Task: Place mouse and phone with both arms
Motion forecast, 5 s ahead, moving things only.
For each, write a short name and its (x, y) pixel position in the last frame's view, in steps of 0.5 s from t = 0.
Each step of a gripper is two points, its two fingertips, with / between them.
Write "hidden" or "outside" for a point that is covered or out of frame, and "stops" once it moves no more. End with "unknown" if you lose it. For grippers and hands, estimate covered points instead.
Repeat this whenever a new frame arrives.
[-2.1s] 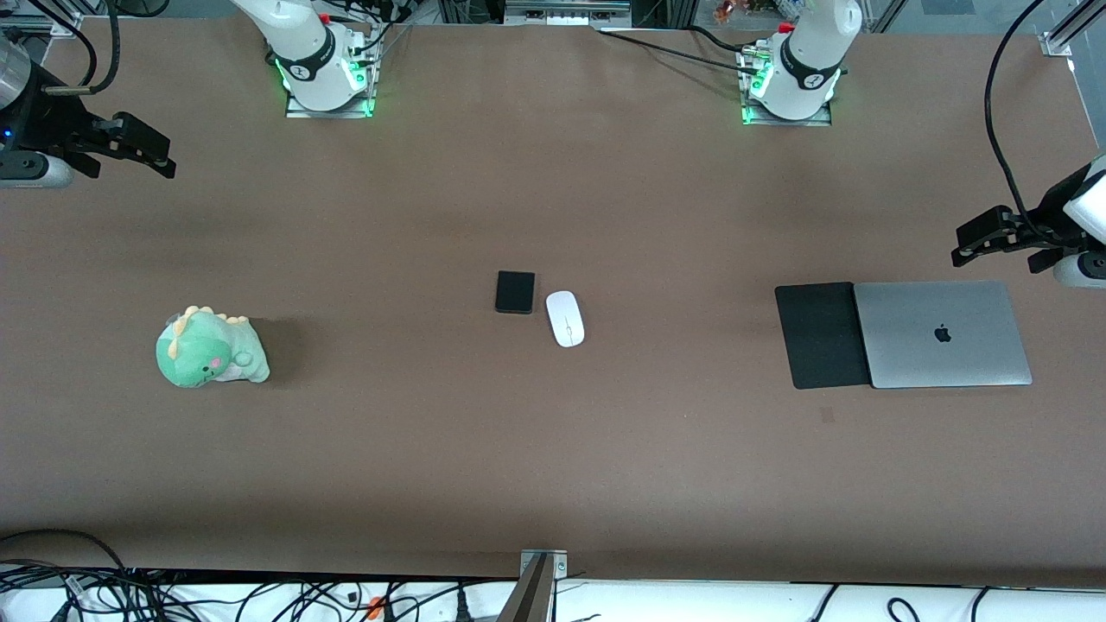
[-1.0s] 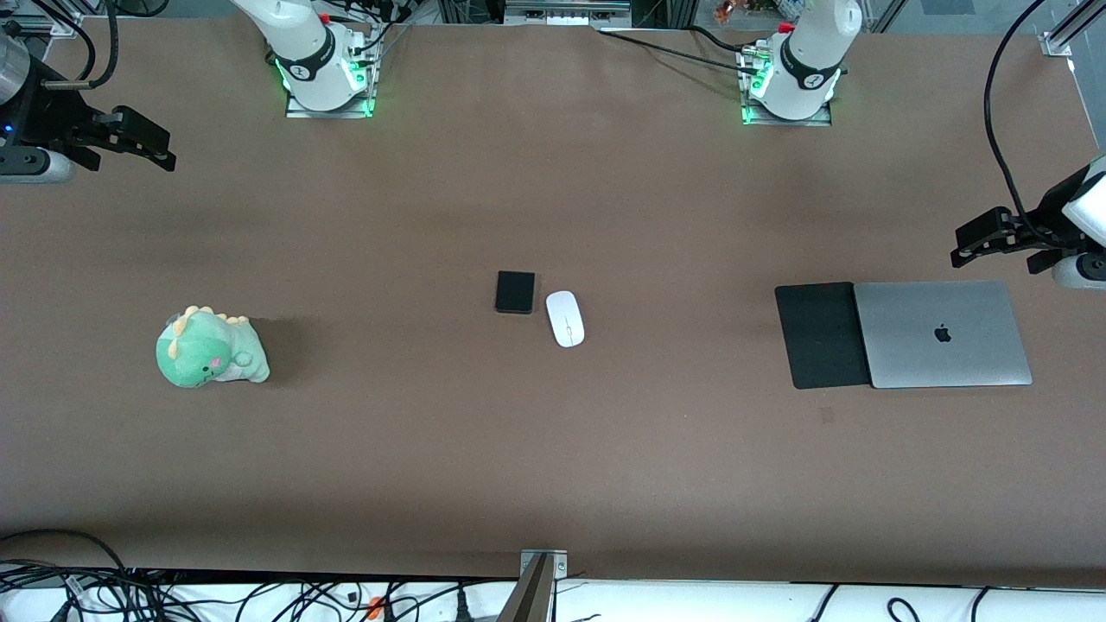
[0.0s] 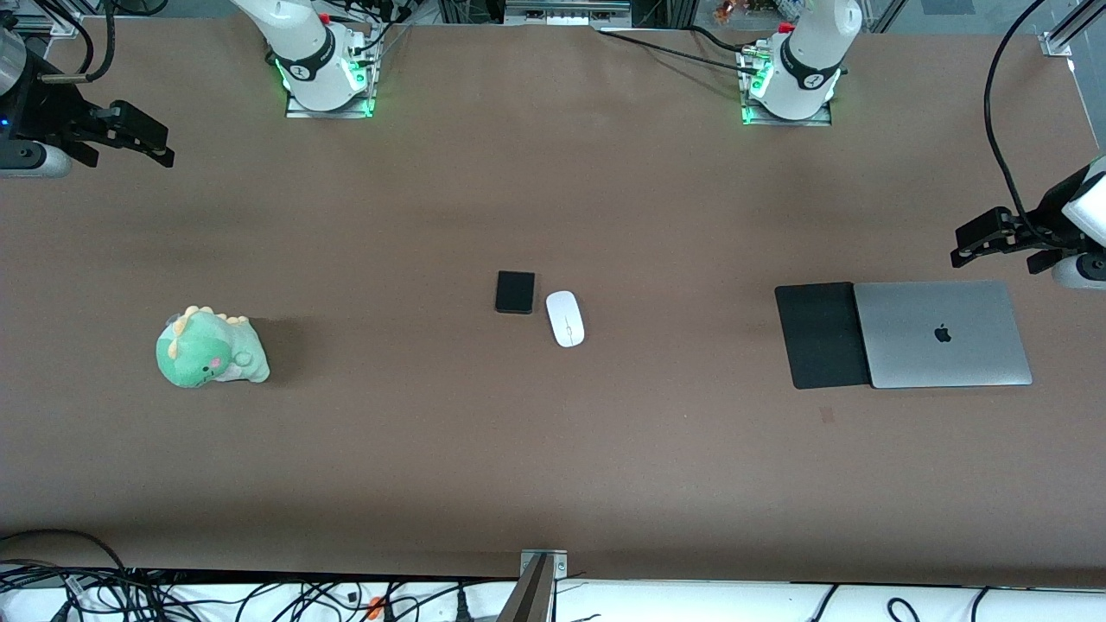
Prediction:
robot's left gripper: (956, 260)/(1027, 265) (956, 260)/(1027, 265) (955, 261)/(1026, 266) (961, 261)/(1030, 266) (959, 264)/(1027, 268) (941, 281)/(1005, 285) (914, 274)/(975, 276) (870, 277)/(929, 276) (813, 292)/(869, 289) (738, 308)/(792, 302) (662, 315)/(715, 306)

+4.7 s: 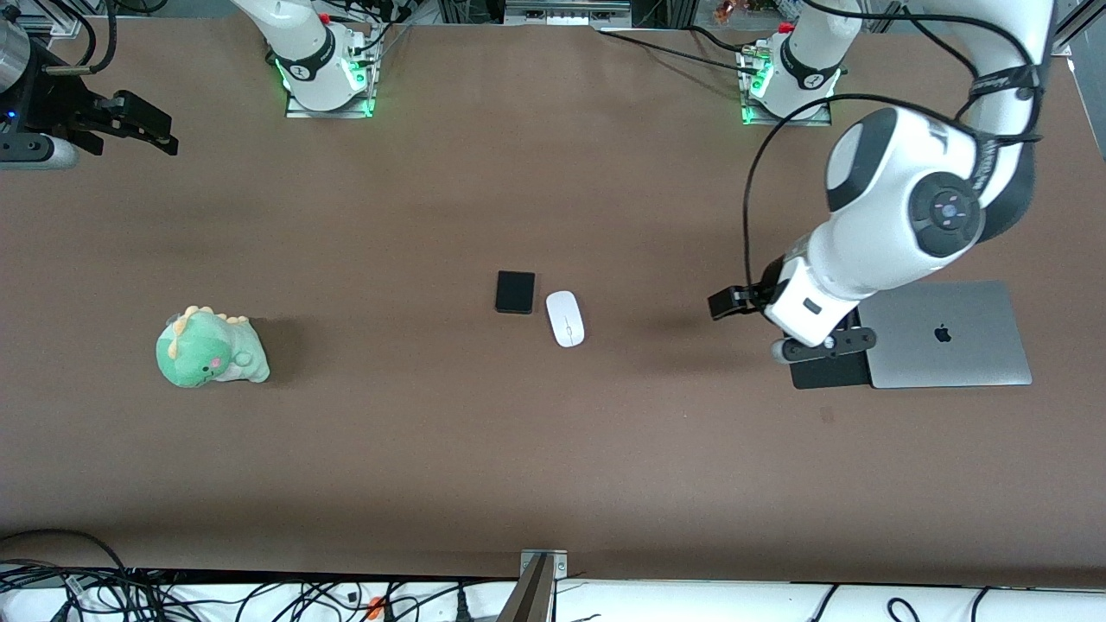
robot's left gripper: (712, 313)/(766, 306) (661, 318)/(714, 309) (668, 322)/(722, 313) (597, 315)/(647, 305) (565, 327)/(613, 315) (546, 334)/(591, 321) (543, 330)/(586, 315) (543, 326)/(585, 311) (543, 324)/(584, 309) (552, 324)/(580, 315) (562, 338)/(589, 328)

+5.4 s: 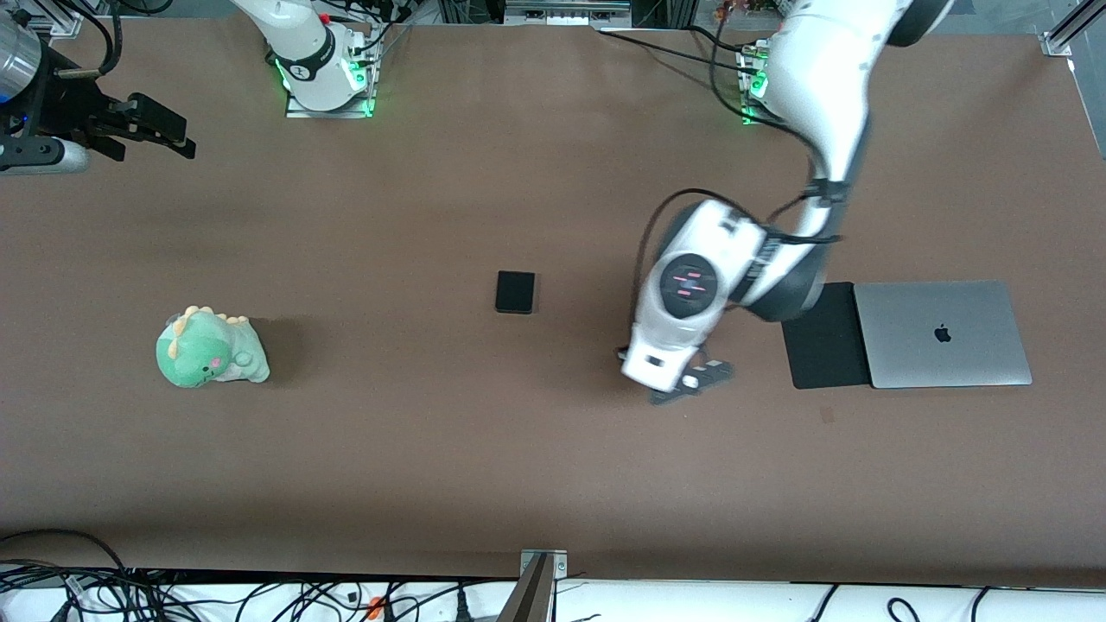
small black phone: (515, 292) (515, 292) (515, 292) (515, 292) (515, 292) (515, 292) (515, 292) (515, 292) (515, 292) (512, 292) (491, 300)
robot's left gripper: (637, 361)/(668, 349) (768, 367)/(802, 360) (812, 357)/(845, 356) (826, 345)/(856, 345) (815, 340)/(846, 340) (808, 343)/(852, 344) (855, 343)/(908, 346) (936, 261)/(1006, 265) (964, 241)/(1040, 245) (954, 243)/(1028, 249) (953, 245)/(1027, 251)
robot's right gripper: (125, 154)/(190, 152) (194, 182)/(256, 182) (316, 243)/(371, 250) (399, 288)/(448, 299) (453, 297)/(499, 309) (480, 295)/(525, 304) (488, 298)/(532, 302) (489, 296)/(532, 299) (490, 295)/(532, 297) (494, 295)/(530, 297) (463, 305)/(500, 306)

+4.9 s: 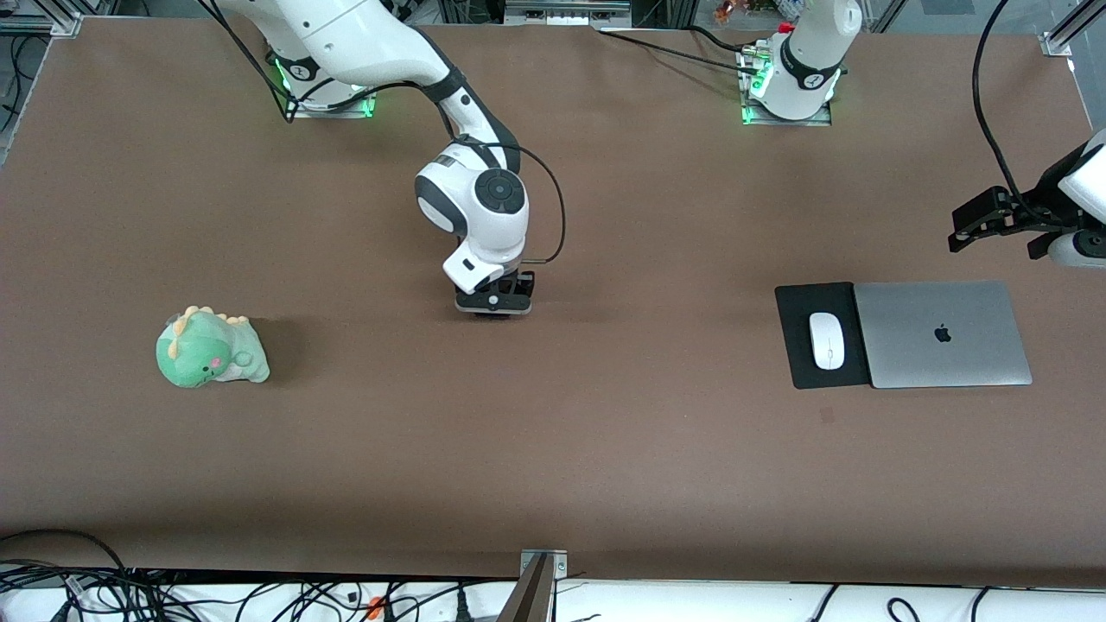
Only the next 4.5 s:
small black phone: (506, 294) (424, 326) (343, 337) (321, 337) stops
robot's right gripper: (472, 300)/(509, 302) (399, 329)/(439, 328) (318, 340)/(356, 340) (304, 341)/(340, 341) (295, 344)/(340, 342) (280, 348)/(327, 348) (246, 321)/(296, 321) (169, 246)/(223, 248) (74, 185)/(136, 190) (47, 171)/(113, 176)

